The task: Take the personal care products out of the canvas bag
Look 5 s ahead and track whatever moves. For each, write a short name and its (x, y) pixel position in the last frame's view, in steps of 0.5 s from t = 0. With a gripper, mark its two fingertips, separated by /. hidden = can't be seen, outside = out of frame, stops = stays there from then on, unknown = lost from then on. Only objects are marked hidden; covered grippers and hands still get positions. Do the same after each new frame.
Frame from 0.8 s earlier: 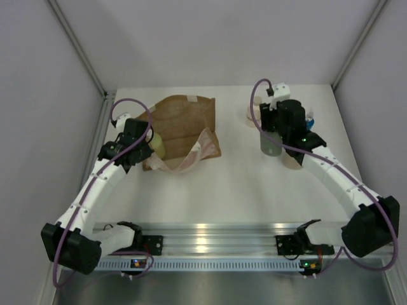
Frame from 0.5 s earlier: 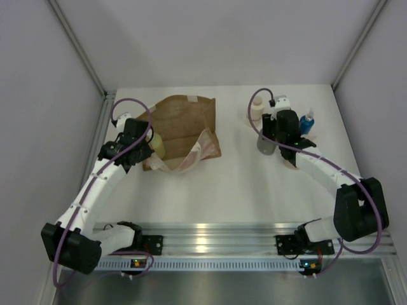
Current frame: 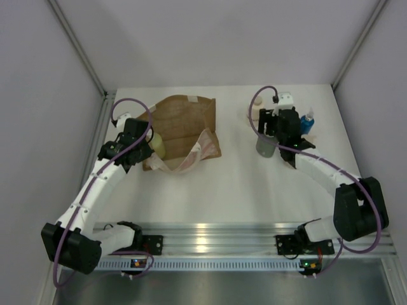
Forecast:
yellow-green pump bottle: (155, 144) (155, 144) (154, 145) (154, 146) (154, 148) (155, 149) (158, 148) (165, 143) (190, 123) (249, 133) (283, 187)
robot's left gripper: (145, 153)/(146, 153) (144, 153)/(145, 152) (138, 152)/(139, 151) (133, 154)/(134, 153) (136, 158)/(137, 158) (137, 159)/(137, 158) (136, 159)/(137, 159) (138, 159)/(139, 158) (138, 158)/(139, 157) (139, 155)/(140, 155) (140, 152)/(141, 151)
robot's right gripper: (260, 120)/(278, 119) (255, 96)/(276, 94) (187, 105)/(204, 98) (147, 129)/(163, 124) (139, 136)/(155, 131) (148, 136)/(153, 134) (153, 140)/(158, 137) (154, 129)/(160, 125) (170, 101)/(176, 96) (267, 113)/(275, 111) (284, 166)/(291, 166)

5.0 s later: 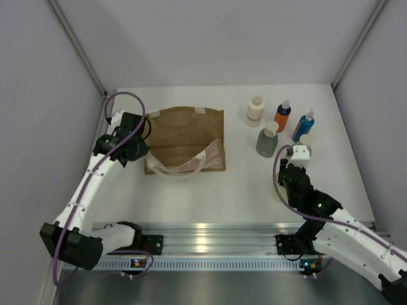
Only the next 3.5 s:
robot's left gripper: (140, 152)/(141, 151) (142, 149)/(143, 149) (142, 149)/(143, 149) (139, 149)/(142, 147) (113, 131)/(138, 119) (78, 130)/(106, 115) (67, 150)/(98, 138) (76, 151)/(106, 140)
robot's right gripper: (284, 166)/(291, 166) (287, 166)/(294, 167) (274, 164)/(295, 166) (282, 134)/(309, 138) (277, 109)/(306, 113) (337, 115)/(369, 126) (345, 151)/(381, 160) (330, 154)/(365, 160)

